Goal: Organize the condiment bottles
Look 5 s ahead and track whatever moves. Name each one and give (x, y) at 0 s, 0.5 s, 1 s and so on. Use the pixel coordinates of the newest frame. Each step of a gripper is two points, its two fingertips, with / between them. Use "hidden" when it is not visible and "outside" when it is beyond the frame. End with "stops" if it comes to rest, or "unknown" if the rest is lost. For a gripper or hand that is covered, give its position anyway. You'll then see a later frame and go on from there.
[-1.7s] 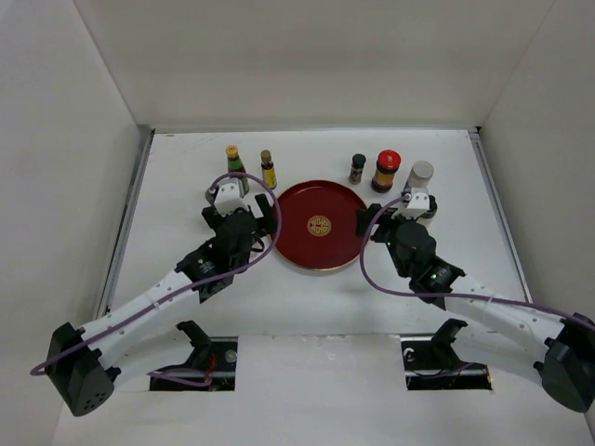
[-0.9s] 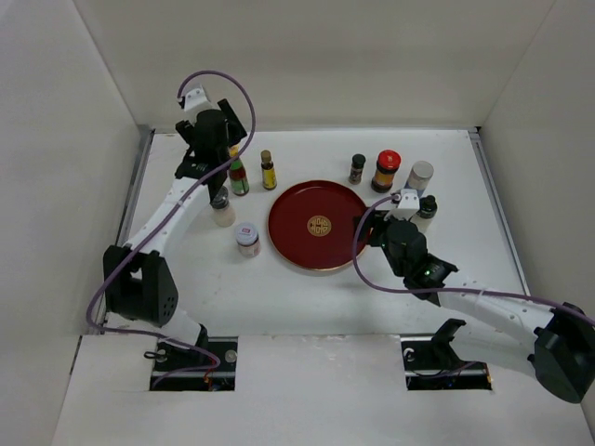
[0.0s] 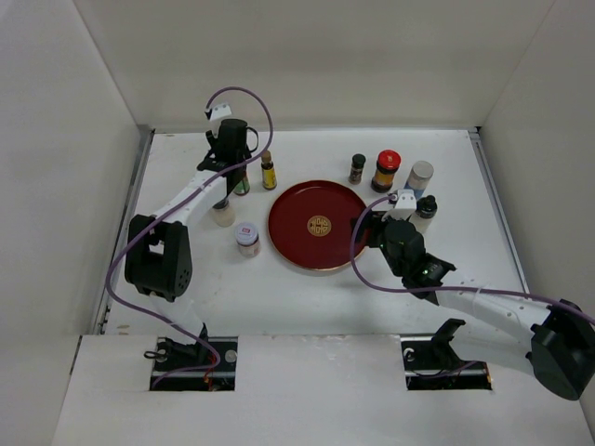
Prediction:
green-label sauce bottle with yellow cap: (237, 171) (243, 157) (267, 157) (304, 174) (313, 178) stops
robot's left gripper: (228, 151)/(238, 148) (225, 143)/(236, 139) (259, 123)/(272, 121) (300, 152)/(311, 152) (310, 156)/(321, 156) (305, 158)/(325, 158) (278, 155)/(311, 153) (258, 216)/(288, 215) stops
robot's right gripper: (351, 219)/(378, 218) (351, 219)/(378, 218) (365, 207)/(392, 210) (370, 206)/(398, 211) (370, 206)/(398, 211) (370, 206)/(398, 211) (364, 190)/(378, 192) (341, 158)/(366, 162) (348, 161)/(372, 165) (350, 161)/(368, 164) (357, 160)/(371, 162)

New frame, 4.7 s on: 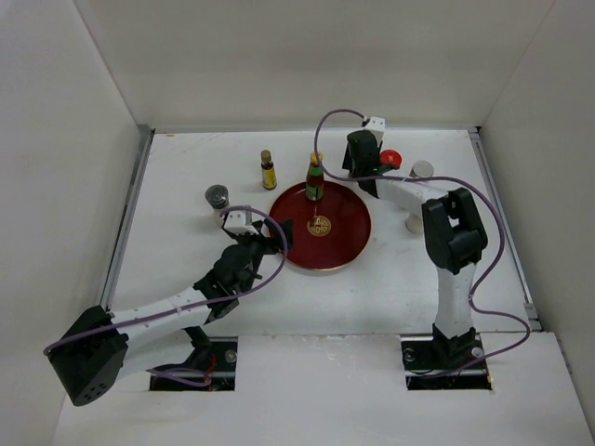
small yellow-label bottle: (268, 170) (268, 170) (268, 170) (268, 170) (268, 170) (268, 170) (264, 165) (286, 177) (295, 188) (297, 194) (297, 194)
robot's left gripper: (262, 220)/(290, 219) (256, 220)/(283, 217) (245, 207)/(273, 202) (234, 165)/(261, 155) (252, 155)/(272, 150) (259, 157)/(274, 154) (255, 158)/(265, 157) (273, 160)/(283, 159) (288, 180)/(298, 180) (281, 186)/(306, 185) (266, 205)/(297, 205)
robot's right gripper: (352, 158)/(365, 160) (342, 169)/(357, 170) (329, 185)/(347, 186) (341, 184)/(370, 188) (351, 196)/(381, 200) (351, 196)/(381, 200) (354, 199)/(384, 202) (363, 194)/(386, 198) (371, 191)/(398, 197) (380, 162)/(410, 171) (373, 157)/(403, 162)

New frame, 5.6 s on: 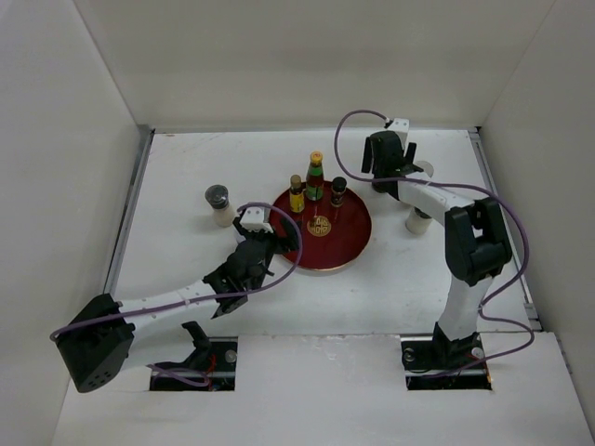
red-lidded jar: (386, 171) (384, 172) hidden (353, 206) stops
short white-lidded jar: (247, 240) (247, 240) hidden hidden hidden hidden hidden hidden (312, 220) stops
robot's left gripper: (269, 219)/(300, 220) (267, 217)/(298, 218) (255, 215)/(287, 214) (235, 222)/(267, 217) (233, 227)/(264, 222) (240, 230)/(261, 227) (292, 209)/(314, 210) (299, 206)/(326, 208) (236, 202)/(267, 195) (207, 199)/(235, 187) (211, 198)/(231, 190)
robot's right gripper: (374, 162)/(400, 166) (378, 165)/(402, 168) (353, 195)/(378, 194) (347, 203)/(371, 201) (345, 193)/(376, 192) (348, 193)/(379, 194) (357, 190)/(388, 194) stops

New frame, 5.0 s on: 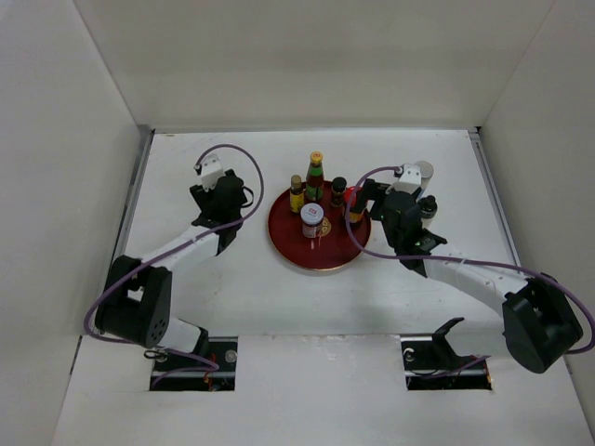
tall blue-label shaker with silver lid: (416, 183) (416, 183) (416, 183) hidden hidden (411, 149) (381, 173) (351, 205) (322, 237) stops
robot's left gripper: (210, 197)/(230, 189) (263, 202)/(285, 199) (272, 209)/(298, 207) (258, 213)/(292, 210) (252, 218)/(286, 215) (246, 216)/(279, 212) (230, 218)/(262, 209) stops
robot's right gripper: (358, 191)/(389, 195) (360, 190)/(391, 195) (377, 182)/(407, 189) (412, 154)/(443, 166) (408, 167)/(435, 175) (424, 150)/(446, 159) (335, 213)/(356, 209) (312, 232)/(333, 226) (345, 192)/(380, 192) (413, 192)/(444, 204) (416, 200)/(435, 209)

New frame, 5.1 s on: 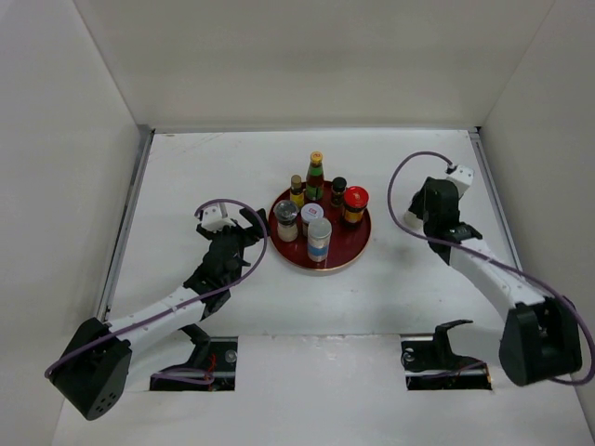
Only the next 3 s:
white bottle with black cap: (420, 212) hidden (419, 209) (416, 211) (371, 230) (345, 236) (340, 235)
robot's left gripper: (231, 218)/(262, 209) (232, 219)/(263, 210) (232, 220)/(263, 210) (232, 220)/(263, 210) (232, 221)/(262, 211) (222, 227)/(249, 212) (225, 231)/(253, 216)
robot's right gripper: (418, 198)/(433, 204) (404, 200)/(434, 211) (413, 189)/(440, 201) (412, 196)/(433, 204) (365, 222)/(387, 223) (334, 224)/(356, 223) (350, 198)/(383, 202)

